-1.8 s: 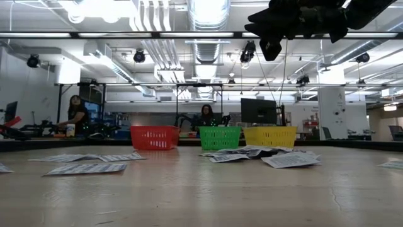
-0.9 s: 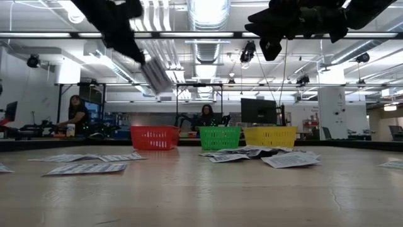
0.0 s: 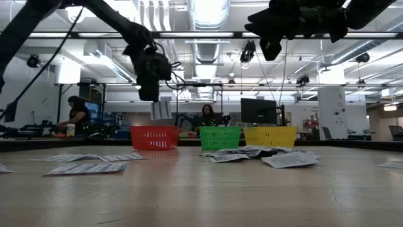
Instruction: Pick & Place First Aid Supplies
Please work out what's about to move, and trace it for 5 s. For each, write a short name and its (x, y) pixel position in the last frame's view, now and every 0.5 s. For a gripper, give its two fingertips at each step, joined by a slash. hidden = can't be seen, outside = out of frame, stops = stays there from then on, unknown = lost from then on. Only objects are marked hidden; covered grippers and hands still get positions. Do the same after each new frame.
white printed first aid packet: (161, 110) (161, 119) (160, 129) hidden hidden hidden hidden hidden hidden hidden hidden
white printed first aid packet: (1, 168) (1, 168) (1, 168) (1, 168) (1, 168) (1, 168) (1, 168) (1, 168) (1, 168) (4, 155) (10, 134)
robot's left gripper: (152, 103)/(152, 103) (148, 113)/(148, 113) (149, 123)/(149, 123) (149, 115)/(150, 112) (105, 59)/(106, 53) (4, 90)/(6, 83) outside outside outside outside outside

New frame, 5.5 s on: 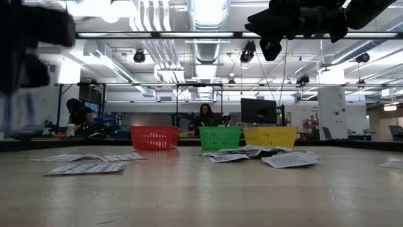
white printed first aid packet: (15, 113) hidden hidden hidden (156, 43) (159, 67) (160, 105) (159, 122) hidden hidden hidden
robot's left gripper: (12, 93)/(12, 93) outside outside outside (132, 30)/(132, 30) (146, 62)/(146, 62) (147, 99)/(147, 99) (151, 115)/(151, 115) (149, 121)/(149, 121) (147, 117)/(147, 116) (105, 68)/(104, 62)

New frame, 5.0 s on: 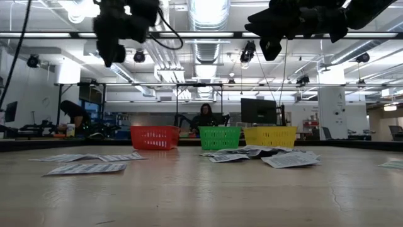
white printed first aid packet: (122, 157) (122, 157) (122, 157) (124, 157) (130, 157) (133, 156) hidden hidden hidden hidden (42, 73)
robot's left gripper: (105, 68)/(104, 62) (64, 108)/(60, 101) (106, 128)/(100, 127) (126, 158)/(123, 159) (130, 161)/(129, 162) (149, 127)/(149, 127) outside outside outside outside (50, 51)/(50, 51)

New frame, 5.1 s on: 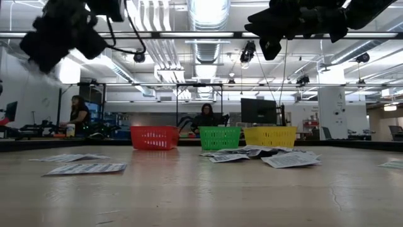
white printed first aid packet: (42, 73) (82, 90) (122, 106) (162, 122) hidden hidden hidden hidden hidden hidden hidden
robot's left gripper: (44, 74)/(44, 74) (95, 93)/(95, 93) (151, 91)/(151, 91) (156, 117)/(156, 117) (153, 126)/(153, 126) (151, 129)/(151, 129) (148, 131)/(149, 131) (126, 95)/(129, 93) (76, 55)/(78, 49) (58, 77)/(55, 69) (70, 133)/(63, 132)

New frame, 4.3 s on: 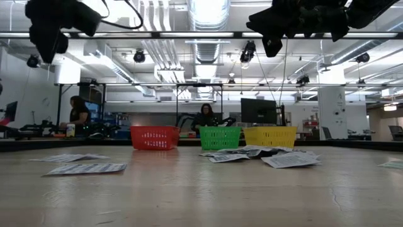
robot's left gripper: (47, 62)/(47, 55) (54, 122)/(46, 118) (66, 148)/(59, 147) (64, 156)/(57, 157) (65, 152)/(59, 155) (64, 153)/(61, 155) (62, 152)/(62, 152) (50, 129)/(49, 129) (43, 145)/(40, 142) (50, 147)/(46, 144) (36, 170)/(32, 171)

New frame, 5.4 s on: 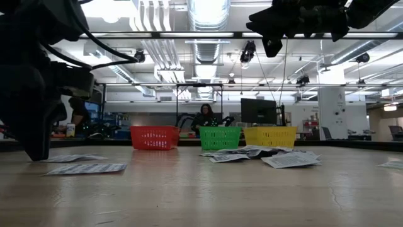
white printed first aid packet: (59, 158) (50, 159) (50, 159) (50, 159) (50, 159) (55, 160) (58, 160) (70, 132) (84, 96) hidden hidden
white paper sachet: (84, 157) (79, 158) (79, 158) (79, 158) (79, 158) (80, 158) (79, 159) (75, 159) (71, 160) stops
robot's left gripper: (33, 171)/(29, 172) (45, 139)/(43, 137) (47, 140)/(45, 138) (40, 151)/(34, 148) (42, 154)/(26, 154) (35, 179)/(13, 186) (39, 180)/(18, 187) (34, 177)/(28, 179) (67, 96)/(67, 96) outside outside

